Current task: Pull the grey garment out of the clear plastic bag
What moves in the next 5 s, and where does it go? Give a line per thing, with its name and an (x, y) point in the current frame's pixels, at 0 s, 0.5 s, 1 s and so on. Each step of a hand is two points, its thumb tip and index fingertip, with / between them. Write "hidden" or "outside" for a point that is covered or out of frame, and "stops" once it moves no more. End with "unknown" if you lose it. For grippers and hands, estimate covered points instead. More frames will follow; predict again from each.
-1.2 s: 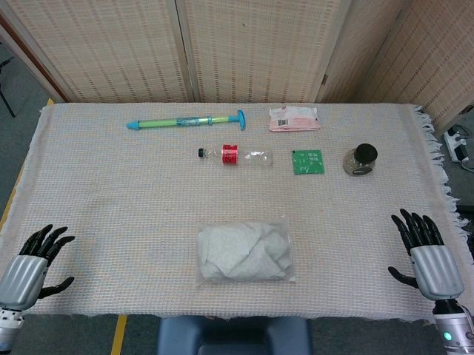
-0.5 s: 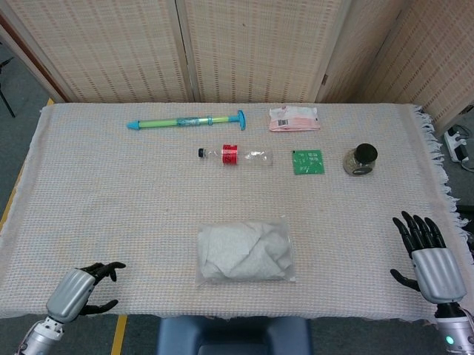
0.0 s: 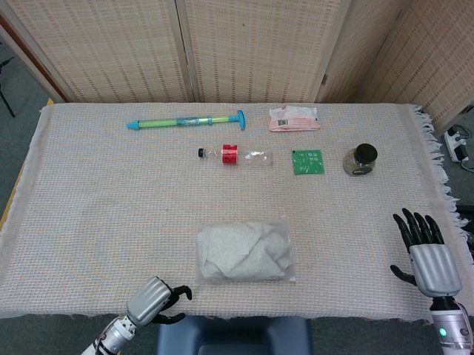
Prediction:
left robot hand: (185, 315)/(190, 299) (203, 292)/(210, 274) (206, 284)/(213, 265) (202, 276)/(208, 258) (196, 275)/(201, 256) (194, 272)/(198, 257) (199, 269)/(201, 261) (199, 270)/(199, 267) stops
right robot hand: (391, 266)/(393, 214) (389, 266)/(391, 214) (388, 266)/(389, 214) (387, 267)/(387, 215) (386, 268)/(386, 217) (385, 268)/(385, 217) (384, 268)/(384, 217) (384, 269)/(384, 218) (352, 268)/(346, 234) (313, 265)/(312, 255) (293, 261)/(293, 252)

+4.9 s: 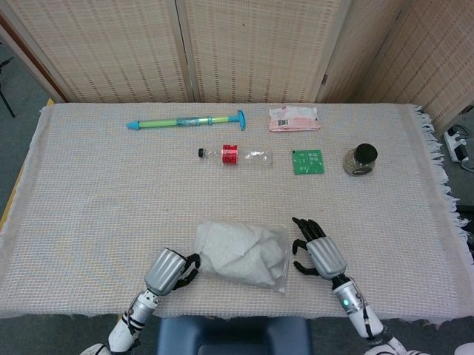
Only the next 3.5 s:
clear plastic bag: (241, 254) (241, 253) (241, 252) (240, 251) (233, 248) (207, 231) (188, 219) (185, 223)
grey garment: (241, 253) (240, 252) (240, 251) (239, 251) (244, 248) (271, 241) (295, 236) (300, 237)
left robot hand: (196, 270)/(197, 268) (196, 268)/(197, 266) (196, 267)/(198, 264) (196, 266)/(197, 263) (184, 254)/(186, 251) (157, 235)/(158, 232) (140, 231)/(139, 217) (144, 249)/(137, 209)
right robot hand: (294, 262)/(295, 254) (288, 260)/(287, 246) (282, 262)/(279, 246) (279, 264)/(277, 248) (296, 251)/(295, 243) (332, 236)/(331, 229) (360, 229)/(360, 211) (365, 238)/(367, 194)

